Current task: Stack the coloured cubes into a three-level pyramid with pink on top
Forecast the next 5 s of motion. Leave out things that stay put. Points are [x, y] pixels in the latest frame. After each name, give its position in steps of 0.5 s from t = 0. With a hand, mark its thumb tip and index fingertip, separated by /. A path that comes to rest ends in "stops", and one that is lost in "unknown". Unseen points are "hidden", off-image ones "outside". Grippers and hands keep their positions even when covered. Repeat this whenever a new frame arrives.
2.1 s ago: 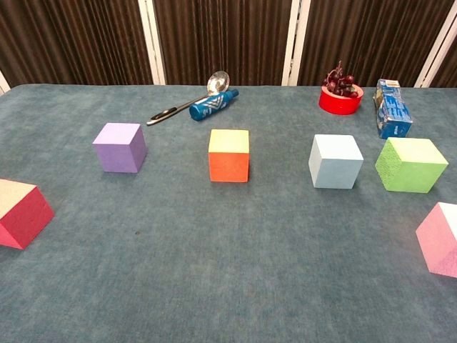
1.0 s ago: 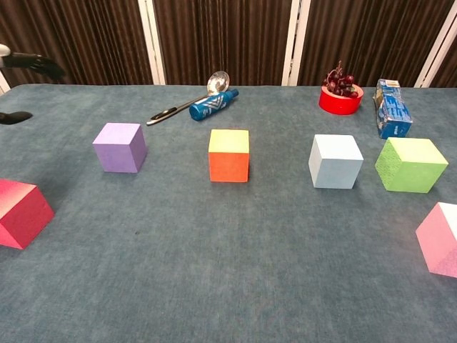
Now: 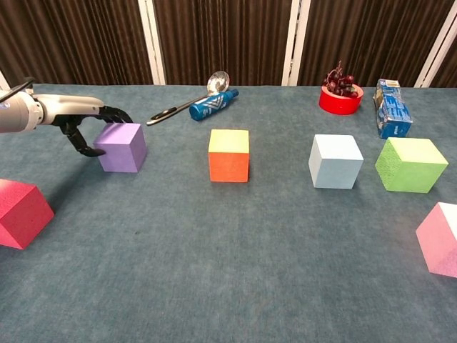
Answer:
purple cube: [121, 147] [149, 140] [184, 150] [192, 152] [194, 152] [198, 154] [201, 155] [202, 155] stops
orange cube: [229, 155] [229, 155] [229, 155] [230, 156] [233, 157] [236, 157] [239, 157] [240, 157] stops
left robot hand: [105, 152]/[133, 124] [136, 144]/[157, 116] [171, 154]/[193, 125] [183, 156]/[202, 127] [185, 157]/[204, 127] [189, 158]/[208, 129] [192, 160]/[211, 131] [194, 161]/[213, 129] [194, 162]/[215, 124] [185, 157]/[206, 120] [180, 159]/[201, 121]

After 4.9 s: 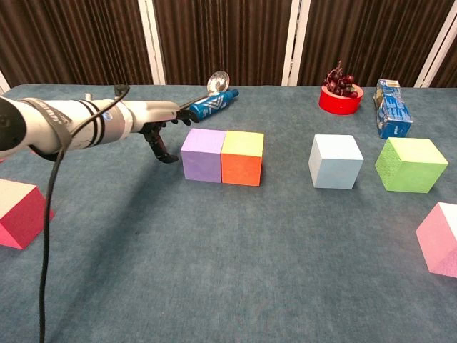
light blue cube: [335, 161] [335, 161] [335, 161] [335, 161] [334, 161] [321, 158] [299, 156] [291, 156] [288, 157] [288, 159] [283, 159]
left robot hand: [178, 159]/[199, 121] [189, 159]/[209, 122] [139, 133]/[162, 89] [77, 123]/[105, 78] [59, 127]/[89, 81] [51, 128]/[81, 81] [43, 127]/[74, 81] [42, 128]/[73, 81] [42, 130]/[71, 84] stops
right robot hand: outside outside outside [383, 159]/[358, 116] [347, 165]/[333, 131] [322, 166]/[316, 133] [298, 163]/[294, 131] [289, 162]/[287, 130] [285, 164]/[284, 131] [285, 165]/[283, 133] [280, 165]/[278, 132]

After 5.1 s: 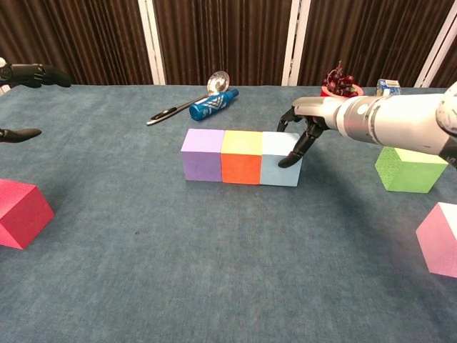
red cube: [14, 213] [14, 213] [14, 213] [14, 213] [14, 213] [14, 213] [14, 213] [14, 213] [28, 188] [84, 130] [167, 107]
left robot hand: [41, 131]/[71, 85] [42, 133]/[72, 86] [40, 133]/[71, 85] [32, 133]/[65, 83] [25, 134]/[56, 85] [14, 156]/[42, 109] [2, 190]/[24, 147] [0, 208]/[33, 162] [14, 195]/[50, 152] [73, 137]/[99, 97] [164, 110]/[182, 76]
right robot hand: [278, 165]/[277, 132] [279, 166]/[275, 132] [293, 159]/[283, 120] [310, 151]/[299, 108] [300, 154]/[289, 113] [349, 132]/[337, 88] [439, 90]/[426, 42] [456, 91]/[449, 41] [456, 96]/[448, 46] outside outside

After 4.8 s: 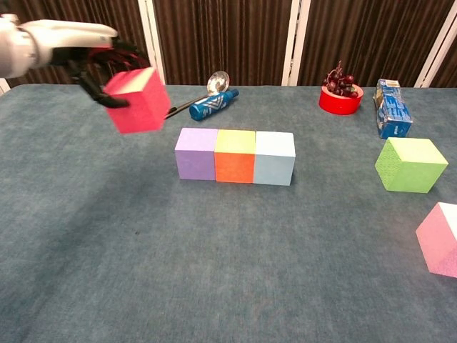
red cube: [136, 100] [200, 115] [208, 119] [215, 121] [218, 123] stops
left robot hand: [129, 104]/[149, 68] [200, 118]/[217, 86] [212, 121]/[225, 90] [219, 123]/[230, 93] [221, 124]/[233, 94] [222, 125]/[234, 95] [222, 126]/[236, 95] [222, 126]/[238, 95] [223, 126]/[240, 92] [220, 126]/[242, 85] [198, 111]/[218, 64]

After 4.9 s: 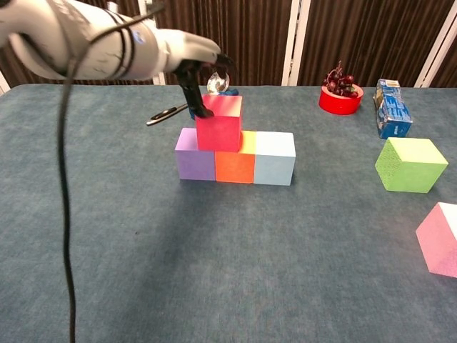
green cube: [411, 164] [411, 164] [409, 164] [389, 145] [335, 114] [285, 116] [267, 121] [263, 123] [261, 124] stops
left robot hand: [214, 114]/[233, 67] [135, 99]/[156, 50] [64, 90]/[87, 38] [36, 96]/[61, 42] [22, 98]/[49, 41] [11, 100]/[37, 43] [5, 104]/[32, 46] [4, 106]/[31, 48] [5, 108]/[32, 51] [4, 110]/[31, 54] [5, 112]/[32, 56]
right robot hand: outside outside [441, 171]/[419, 130] [401, 153]/[388, 117] [346, 119]/[339, 84] [292, 121]/[289, 88] [273, 127]/[272, 93] [268, 128]/[268, 95] [266, 129]/[266, 96] [264, 130]/[264, 97] [264, 132]/[264, 98]

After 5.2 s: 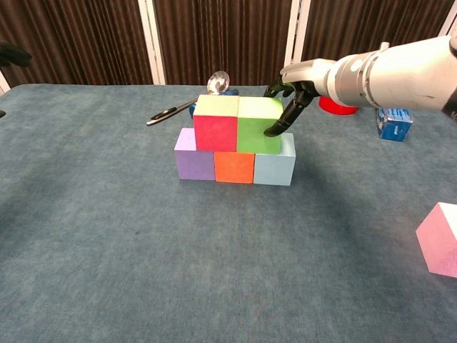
pink cube: [450, 239] [450, 239] [450, 239] [450, 239] [450, 239] [449, 239] [417, 149] [296, 54] [247, 71] [246, 79] [246, 81]
left robot hand: [6, 113]/[32, 57] [5, 114]/[31, 58] [4, 109]/[28, 53] [14, 114]/[39, 59] [16, 123]/[41, 69] [7, 116]/[29, 62] [0, 113]/[21, 56] [0, 116]/[21, 60] [0, 124]/[19, 69] [0, 130]/[19, 75] [0, 134]/[20, 79]
right robot hand: [264, 134]/[264, 98] [269, 131]/[264, 91] [335, 123]/[327, 78] [456, 164]/[450, 119] outside outside [439, 160]/[416, 107] [311, 55]/[296, 19] [255, 71]/[250, 39] [251, 78]/[251, 47] [250, 80]/[251, 49]

